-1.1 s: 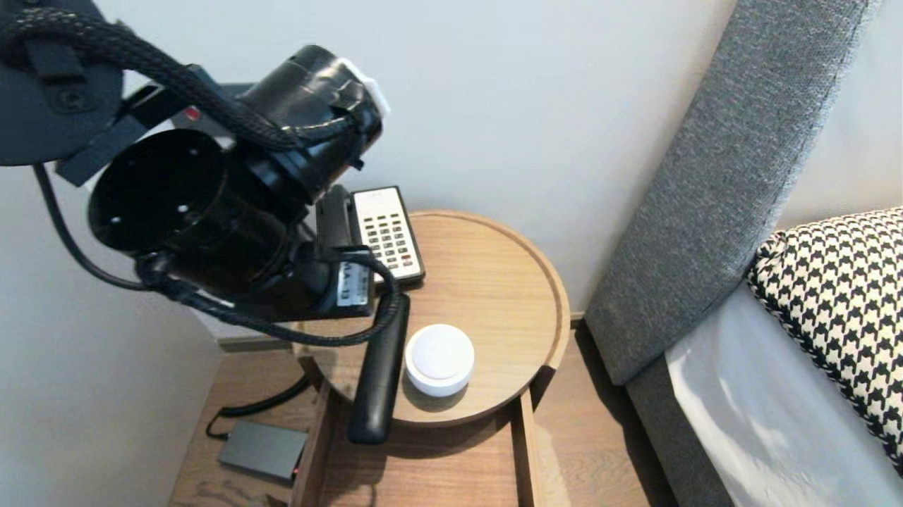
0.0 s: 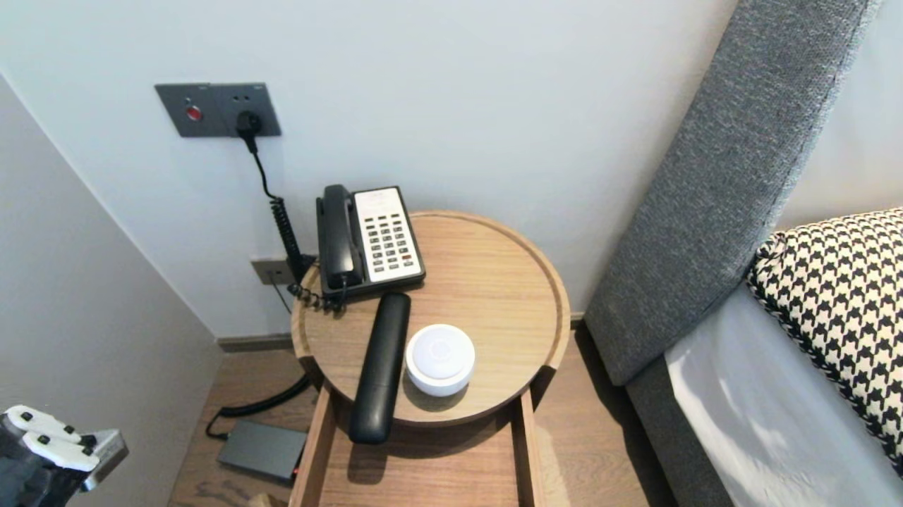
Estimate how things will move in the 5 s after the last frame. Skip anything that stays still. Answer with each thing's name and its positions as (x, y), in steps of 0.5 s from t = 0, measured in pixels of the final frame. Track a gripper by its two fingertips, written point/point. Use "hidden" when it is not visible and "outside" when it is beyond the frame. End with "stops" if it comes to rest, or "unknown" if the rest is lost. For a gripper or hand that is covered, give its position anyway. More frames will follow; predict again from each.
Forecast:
curved wooden nightstand drawer: (420, 482) (420, 482) (421, 474) (422, 463) (423, 446) (424, 422) (425, 404) (426, 392) (427, 381) stops
robot's left gripper: outside outside outside outside (301, 496)/(302, 495) (317, 472)/(318, 472) (330, 450)/(331, 450) (339, 433)/(340, 433) (346, 424)/(347, 424) (342, 429)/(344, 429) (299, 482)/(301, 482)

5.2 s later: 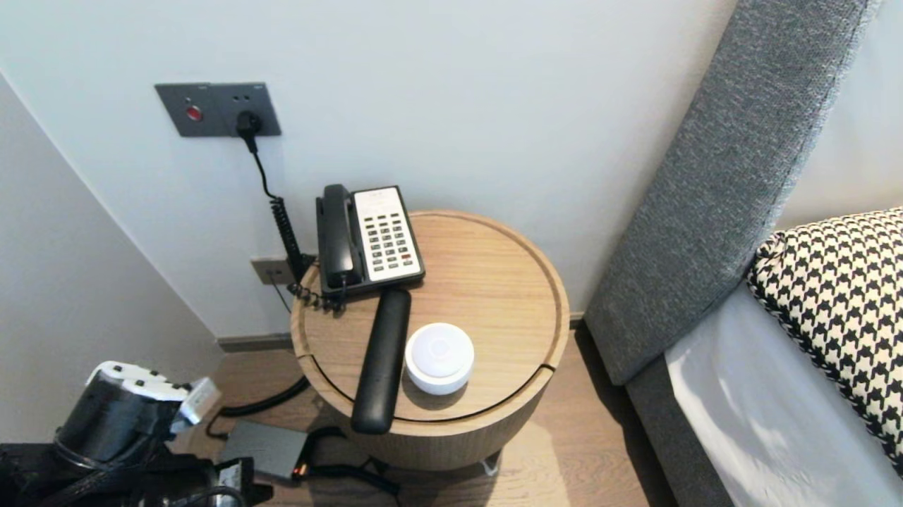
robot's left gripper: (269, 494)/(271, 494) outside outside outside outside outside outside outside outside stops

